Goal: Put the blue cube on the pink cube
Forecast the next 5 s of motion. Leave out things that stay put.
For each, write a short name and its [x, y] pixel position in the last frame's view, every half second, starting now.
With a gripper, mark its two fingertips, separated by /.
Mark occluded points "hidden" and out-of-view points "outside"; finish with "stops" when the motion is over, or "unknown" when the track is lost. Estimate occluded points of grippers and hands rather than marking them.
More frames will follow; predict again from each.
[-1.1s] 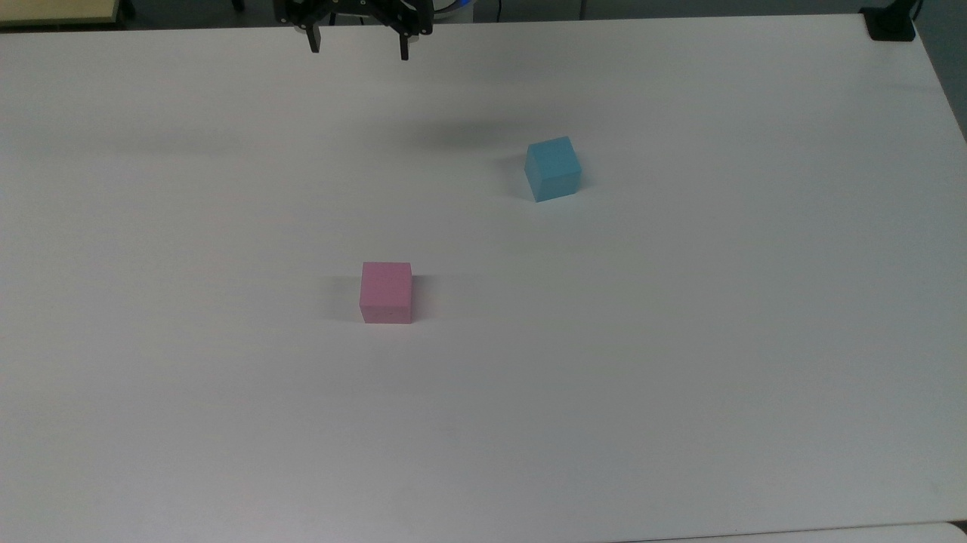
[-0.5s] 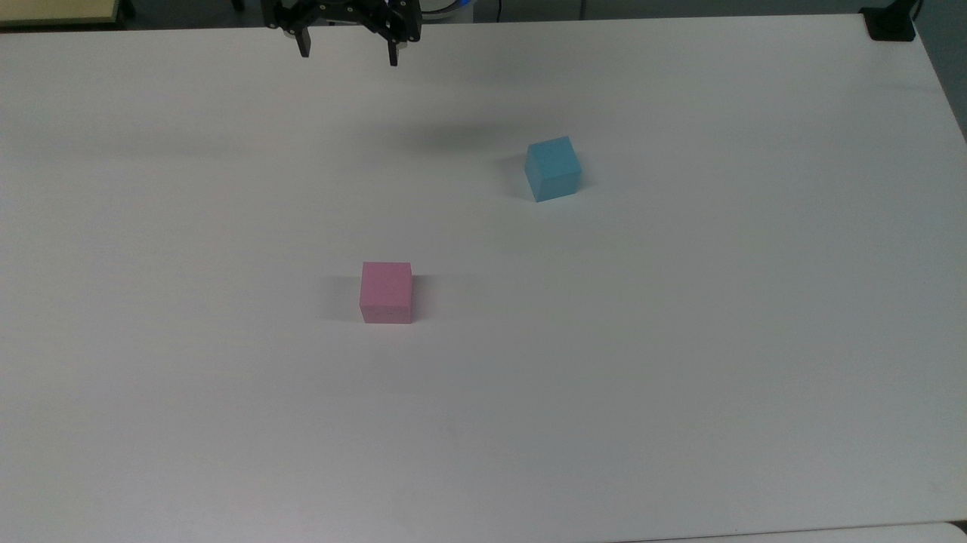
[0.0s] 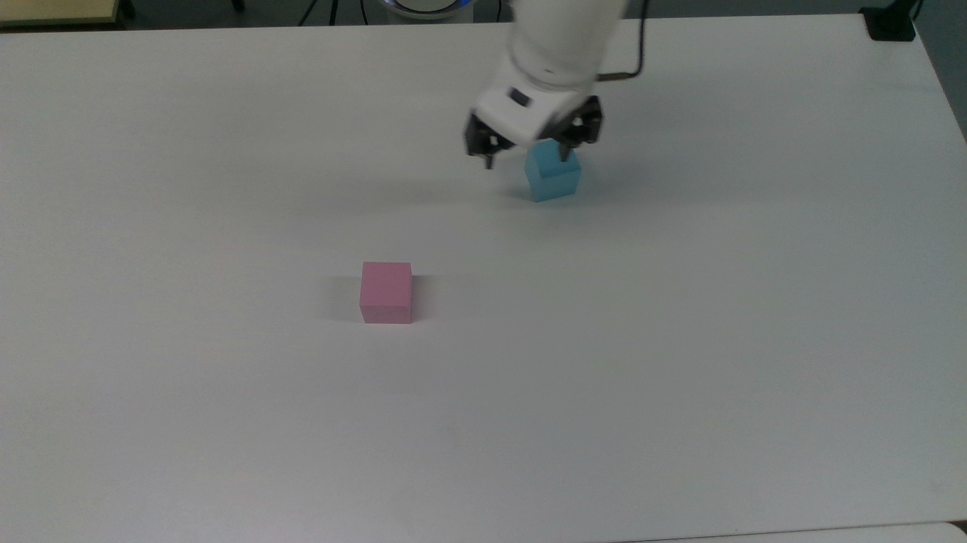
blue cube: [553, 169] [553, 169] [552, 167] [550, 164] [547, 161] [547, 160] [547, 159] [528, 156] [478, 181] [407, 239] [390, 256]
gripper: [491, 158]/[559, 151] [551, 154]/[608, 140] [532, 164]/[589, 152] [529, 164]/[587, 150] [523, 159]/[580, 144] [530, 158]/[582, 146] [540, 161]/[588, 151] [514, 158]/[553, 151] [457, 191]/[502, 187] [384, 240]/[428, 237] [376, 259]/[420, 256]

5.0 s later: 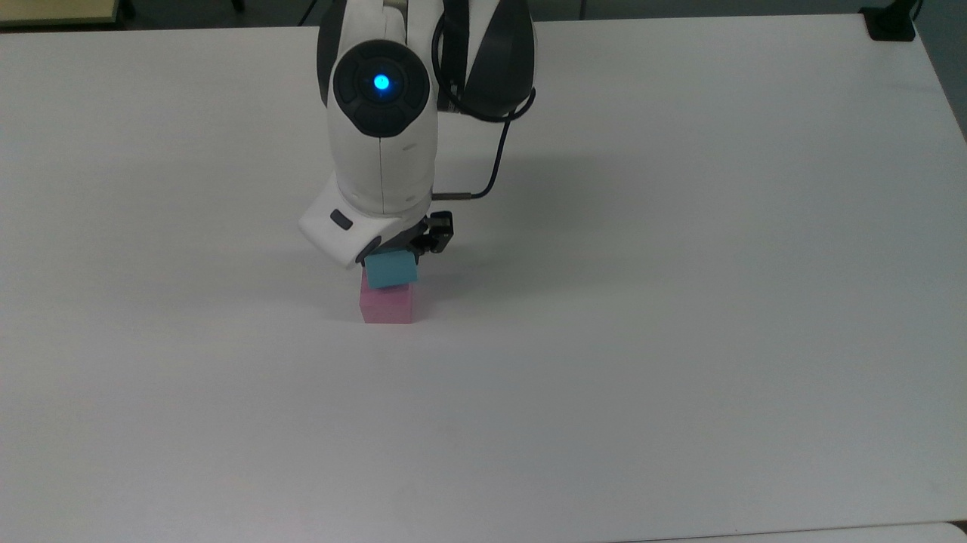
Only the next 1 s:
blue cube: [390, 255] [386, 268] [387, 275]
gripper: [376, 257]/[420, 254] [374, 270]/[418, 269] [343, 261]/[414, 267]

